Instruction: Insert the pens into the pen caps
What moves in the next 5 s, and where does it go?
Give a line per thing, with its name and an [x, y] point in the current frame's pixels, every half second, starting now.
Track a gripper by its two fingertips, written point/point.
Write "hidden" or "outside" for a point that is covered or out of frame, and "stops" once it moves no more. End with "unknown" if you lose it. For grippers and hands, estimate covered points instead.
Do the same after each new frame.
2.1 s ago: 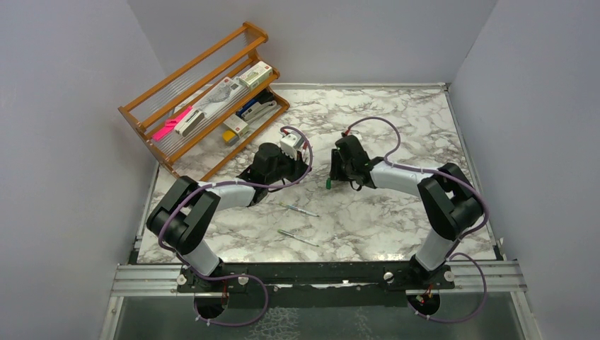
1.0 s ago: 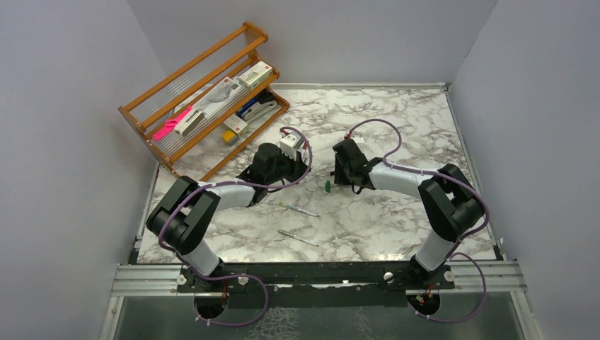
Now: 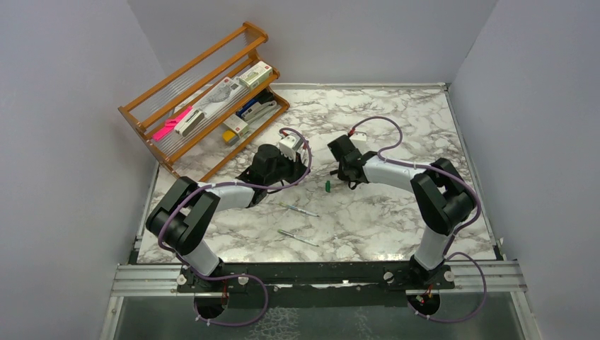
white pen with red tip: [305, 161] [306, 162] [306, 162] [315, 163] [326, 165] [337, 166] [337, 166] [337, 166] [338, 167] [340, 163] [346, 155]
robot's left gripper: [309, 169]/[310, 169] [310, 170]/[310, 170] [310, 170]/[311, 171] [330, 171]/[330, 171] [344, 173]/[344, 173] [347, 172]/[347, 172] [347, 172]/[347, 172] [347, 172]/[347, 172] [347, 171]/[347, 172] [351, 165]/[351, 165] [358, 154]/[359, 154]
robot's right gripper: [345, 174]/[348, 175] [345, 173]/[352, 174] [347, 172]/[349, 173] [346, 143]/[348, 144] [343, 128]/[345, 128] [342, 134]/[343, 133] [341, 135]/[342, 134] [340, 141]/[342, 140] [342, 142]/[343, 141] [342, 143]/[344, 143] [341, 143]/[351, 138]

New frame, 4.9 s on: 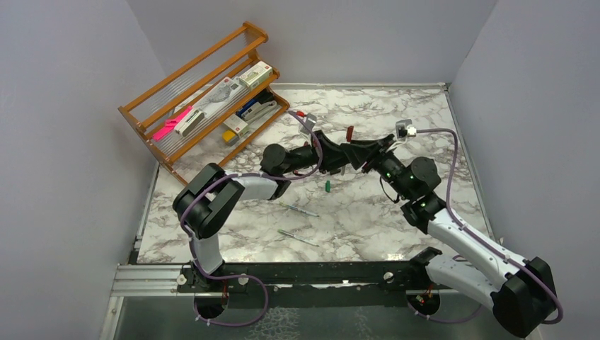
red-brown pen cap: [350, 132] [356, 136] hidden hidden hidden [363, 129] [340, 137] hidden hidden hidden [314, 146]
white pen with red tip: [345, 155] [349, 156] [351, 155] [353, 153] [355, 151] [353, 148] [327, 150] [307, 159] stops
robot's left gripper: [357, 155]/[357, 156] [359, 159]/[359, 159] [359, 160]/[359, 161] [363, 158]/[363, 159] [366, 155]/[366, 156] [365, 147]/[365, 148] [333, 154]/[334, 154] [321, 148]/[322, 149] [312, 154]/[313, 155] [309, 158]/[313, 159] [303, 142]/[312, 144]
robot's right gripper: [342, 143]/[349, 140] [347, 132]/[360, 126] [349, 130]/[352, 128] [350, 129]/[353, 128] [354, 128]/[356, 127] [347, 136]/[357, 132] [368, 152]/[383, 153] [364, 163]/[377, 163] [361, 168]/[373, 169] [351, 174]/[363, 172] [324, 189]/[336, 180]

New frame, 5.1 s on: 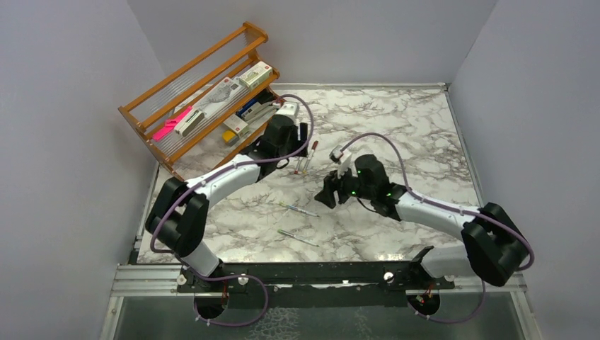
white pen with blue-grey label: [300, 209] [300, 209] [301, 208] [305, 197] [311, 187] [318, 178] [324, 169] [327, 165] [331, 150] [339, 131] [347, 121]
robot's left gripper: [290, 141]/[307, 144] [260, 145]/[284, 141] [258, 146]/[278, 141] [273, 145]/[292, 143] [310, 143]/[315, 145] [316, 151]/[321, 155] [322, 156]/[325, 159] [326, 157]/[326, 158] [330, 143]/[330, 143] [331, 122]/[331, 122] [343, 112]/[342, 111]
robot's right gripper: [315, 197]/[325, 186] [300, 209]/[307, 200] [303, 212]/[306, 207] [309, 204]/[310, 203] [315, 186]/[317, 184] [323, 178]/[324, 176] [328, 173]/[330, 171] [333, 169]/[335, 167] [359, 141]/[378, 135] [365, 126]/[381, 120] [351, 124]/[362, 118]

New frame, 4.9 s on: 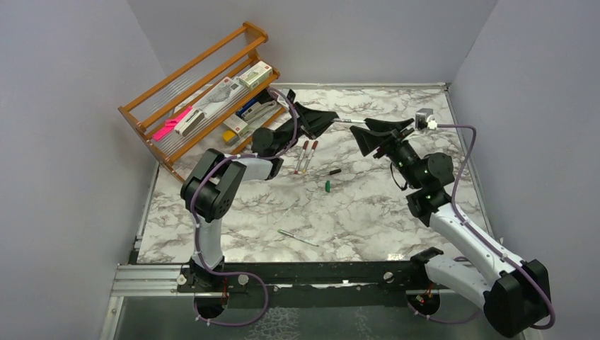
white pen with blue-grey label: [345, 120] [353, 124] [354, 113] [353, 122] [348, 134] [343, 147] [322, 127] [306, 117] [300, 129] stops
robot's left gripper: [337, 114]/[336, 113] [351, 117]/[351, 117] [344, 113]/[341, 113] [337, 135]/[332, 145] [345, 150]/[342, 156] [347, 156]/[347, 157] [321, 141]/[322, 142] [309, 129]/[310, 129] [304, 140]/[305, 140] stops
robot's right gripper: [353, 125]/[366, 118] [356, 117]/[360, 114] [359, 102]/[361, 101] [346, 118]/[347, 117] [338, 133]/[340, 132] [338, 136]/[340, 134] [354, 131]/[369, 127] [348, 169]/[350, 169] [331, 154]/[348, 159] [328, 160]/[341, 167] [332, 167]/[341, 172]

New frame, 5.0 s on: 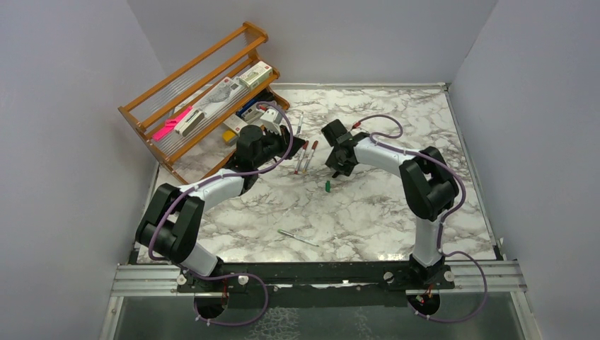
white pen with blue-grey label: [299, 130] [299, 130] [300, 131] [301, 133] [301, 135] [302, 138] [304, 140] [305, 144] [309, 146] [309, 147] [320, 148]
black pen cap: [336, 174] [336, 175] [340, 176] [340, 177] [341, 179] [342, 181] [342, 184] [342, 184] [341, 185] [340, 185] [342, 156]
robot's left gripper: [303, 140]/[304, 141] [303, 141]/[305, 142] [304, 143]/[305, 143] [305, 144]/[306, 144] [306, 145]/[307, 146] [308, 147]/[309, 147] [309, 147]/[310, 148] [311, 151]/[311, 151] [316, 151]/[317, 152] [316, 150]/[317, 151] [326, 156]/[327, 157]
robot's right gripper: [332, 167]/[341, 172] [337, 170]/[340, 172] [343, 167]/[347, 169] [338, 168]/[340, 168] [340, 170]/[341, 170] [346, 177]/[348, 178] [349, 185]/[351, 185] [336, 174]/[350, 172] [334, 180]/[346, 177] [339, 183]/[341, 182] [341, 156]/[343, 156]

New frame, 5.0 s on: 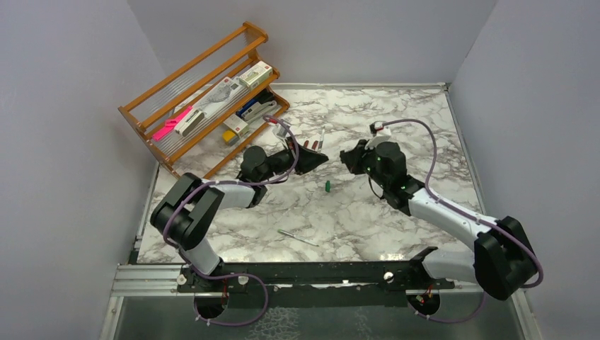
white pen with blue-grey label: [320, 148] [334, 158] [335, 158] [334, 154] [335, 153] [335, 153] [336, 153] stops
black pen cap: [342, 156] [351, 124] [342, 125] [341, 126] [341, 126] [341, 125] [341, 124] [340, 126] [340, 129] [341, 133] [347, 135]
robot's left gripper: [327, 156]/[327, 157] [342, 169]/[343, 169] [343, 169]/[344, 169] [343, 166]/[343, 167] [344, 164]/[344, 165] [344, 164]/[344, 165] [344, 165]/[344, 166] [344, 165]/[345, 166] [344, 165]/[344, 166] [345, 162]/[346, 162] [350, 157]/[350, 158]
robot's right gripper: [341, 155]/[343, 154] [351, 122]/[352, 122] [344, 122]/[345, 122] [343, 123]/[344, 123] [341, 125]/[342, 124] [340, 125]/[341, 124] [342, 122]/[343, 121] [342, 123]/[343, 123] [342, 125]/[342, 125] [341, 133]/[342, 133] [343, 138]/[347, 134]

